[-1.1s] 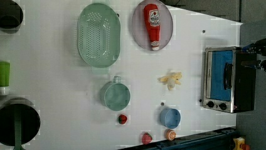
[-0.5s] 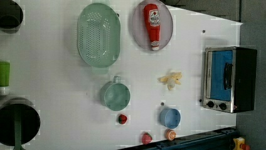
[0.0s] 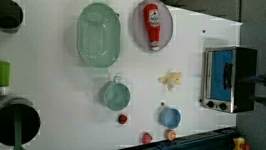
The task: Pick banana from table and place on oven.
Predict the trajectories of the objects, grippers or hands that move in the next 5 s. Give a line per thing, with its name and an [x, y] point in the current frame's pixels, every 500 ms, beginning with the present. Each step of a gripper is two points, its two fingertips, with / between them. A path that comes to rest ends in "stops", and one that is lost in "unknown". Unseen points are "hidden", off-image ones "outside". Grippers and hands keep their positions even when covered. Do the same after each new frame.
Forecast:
peeled toy banana: [171, 80] [171, 80] [171, 80] [171, 81] [173, 80] [190, 74] [230, 77] [253, 82] [257, 81] [259, 78] [249, 75]
robot gripper: [240, 80]/[249, 97] [194, 75]/[204, 90] [176, 72]/[185, 85] [169, 73]/[177, 83] [169, 76]/[175, 83] [185, 70]/[192, 77] [226, 72]/[234, 81] [250, 76]/[258, 86] [253, 76]/[261, 85] [255, 74]/[263, 82] [249, 71]/[256, 81]

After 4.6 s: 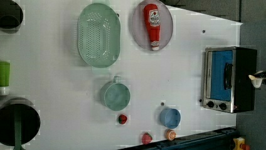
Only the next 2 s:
peeled toy banana: [257, 79] [246, 74] [245, 73] stops
robot gripper: [254, 75]/[261, 82] [247, 70]/[255, 80] outside outside [247, 87]/[265, 102]

